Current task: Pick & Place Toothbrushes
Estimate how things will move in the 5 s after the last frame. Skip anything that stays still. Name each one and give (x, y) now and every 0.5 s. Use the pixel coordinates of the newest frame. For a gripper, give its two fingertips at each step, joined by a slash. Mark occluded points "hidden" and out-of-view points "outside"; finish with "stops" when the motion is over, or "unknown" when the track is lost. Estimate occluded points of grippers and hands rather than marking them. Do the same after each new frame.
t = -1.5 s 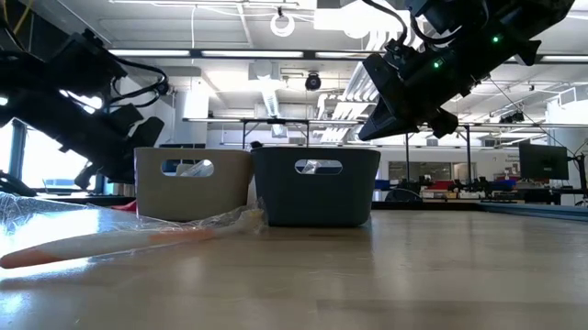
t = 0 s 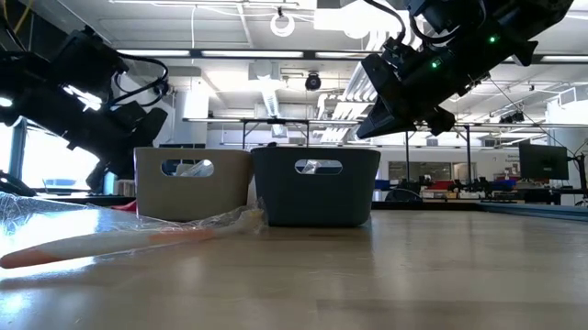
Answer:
robot's left gripper: (172, 180)/(172, 180) (177, 183)/(177, 183) (182, 189)/(182, 189) stops
robot's right gripper: (360, 135)/(360, 135) (360, 135)/(360, 135) (360, 135)/(360, 135) (365, 159)/(365, 159) (375, 167)/(375, 167) (373, 184)/(373, 184) (366, 198)/(366, 198) (350, 194)/(350, 194) (342, 193)/(342, 193) (351, 182)/(352, 182) (347, 128)/(347, 128)

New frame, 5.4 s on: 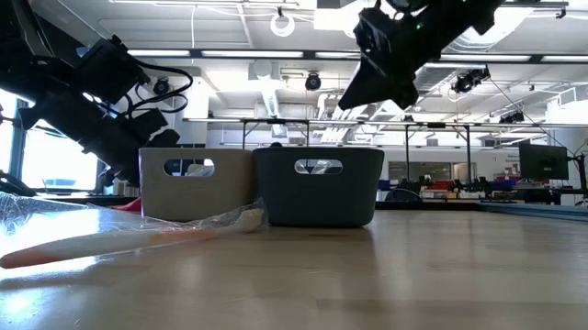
beige basket: (198, 185) (198, 185) (198, 185) (198, 185) (198, 185) (203, 185) (208, 185) (208, 185) (219, 185) stops
dark grey basket: (319, 186) (319, 186) (319, 186) (319, 186) (318, 187) (322, 188) (327, 188) (327, 188) (337, 188) (344, 188) (344, 188)
robot's left gripper: (181, 192)/(181, 192) (181, 192)/(181, 192) (182, 195)/(182, 195) (181, 198)/(181, 198) (181, 198)/(182, 197) (183, 196)/(183, 195) (197, 153)/(198, 153) (180, 143)/(180, 143) (187, 153)/(187, 153) (184, 147)/(184, 147) (159, 135)/(159, 135)
robot's right gripper: (340, 108)/(340, 108) (344, 122)/(344, 122) (331, 161)/(331, 161) (317, 184)/(317, 184) (311, 183)/(311, 183) (314, 189)/(314, 189) (320, 129)/(320, 129) (341, 114)/(341, 114) (342, 116)/(342, 116) stops

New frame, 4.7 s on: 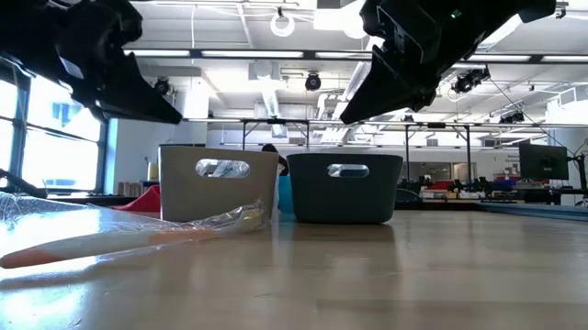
robot's left gripper: (181, 121)/(182, 120) (138, 155)/(138, 155) (133, 188)/(133, 188) (149, 190)/(150, 190) (164, 191)/(165, 191) (175, 190)/(175, 190) (180, 188)/(181, 188) (182, 193)/(182, 193) (182, 196)/(182, 196) stops
robot's right gripper: (344, 119)/(344, 119) (344, 119)/(344, 119) (344, 119)/(344, 119) (344, 119)/(344, 119) (344, 119)/(344, 119) (343, 118)/(343, 118) (343, 118)/(343, 118) (345, 120)/(345, 120) (378, 151)/(378, 151) (395, 174)/(395, 174) (375, 183)/(375, 183)

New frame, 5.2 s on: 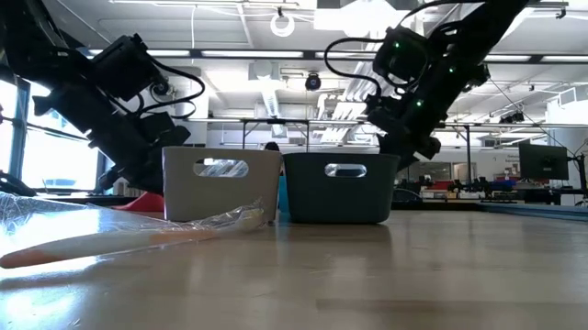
beige basket: (222, 185) (222, 185) (222, 185) (221, 185) (211, 184) (202, 183) stops
dark grey basket: (340, 188) (340, 188) (340, 188) (339, 188) (328, 187) (319, 187) stops
robot's left gripper: (182, 197)/(182, 197) (184, 198)/(184, 198) (185, 200)/(185, 199) (185, 200)/(185, 200) (186, 199)/(186, 199) (186, 198)/(186, 198) (185, 197)/(185, 197) (181, 175)/(181, 174) (182, 137)/(182, 137) (163, 92)/(163, 91) (163, 89)/(163, 89)
robot's right gripper: (375, 182)/(375, 182) (364, 174)/(364, 174) (381, 188)/(381, 188) (382, 207)/(382, 207) (366, 210)/(366, 210) (359, 206)/(359, 206) (366, 195)/(366, 195) (377, 165)/(377, 165) (388, 137)/(388, 137) (386, 121)/(386, 121) (377, 114)/(377, 114)

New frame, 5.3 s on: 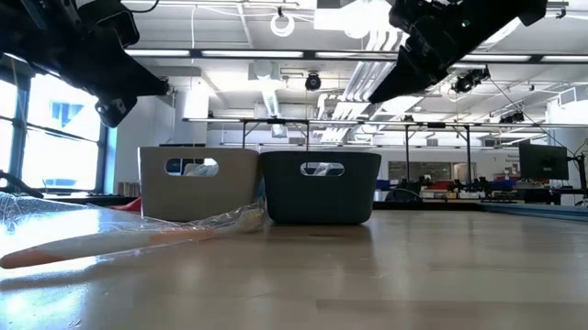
orange and white wrapped toothbrush: (132, 240) (132, 240) (132, 240) (132, 240) (132, 240) (132, 240) (132, 240) (137, 239) (143, 238) (164, 199) (205, 103)
robot's left gripper: (163, 89)/(163, 88) (164, 88)/(164, 88) (166, 83)/(166, 83) (181, 46)/(180, 45) (176, 104)/(177, 104) (151, 163)/(151, 162) (145, 195)/(153, 187) (164, 241)/(181, 234) (164, 256)/(174, 254) (188, 219)/(189, 218) (195, 90)/(195, 90)
robot's right gripper: (371, 102)/(371, 102) (398, 55)/(398, 55) (416, 53)/(416, 54) (416, 45)/(416, 46) (416, 48)/(416, 48) (416, 52)/(416, 52) (416, 57)/(416, 57) stops

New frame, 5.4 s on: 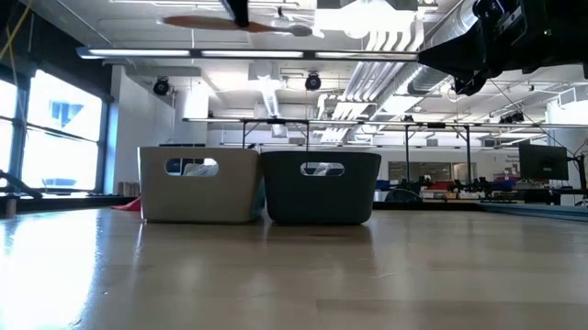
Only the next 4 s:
orange and white wrapped toothbrush: (238, 26) (217, 60) (243, 135) hidden hidden hidden hidden hidden hidden
robot's left gripper: (238, 30)/(238, 30) (222, 60)/(222, 60) (245, 131)/(245, 131) (241, 153)/(241, 153) (242, 163)/(242, 163) (242, 181)/(243, 181) (240, 181)/(248, 179) (240, 155)/(249, 151) (242, 151)/(251, 146)

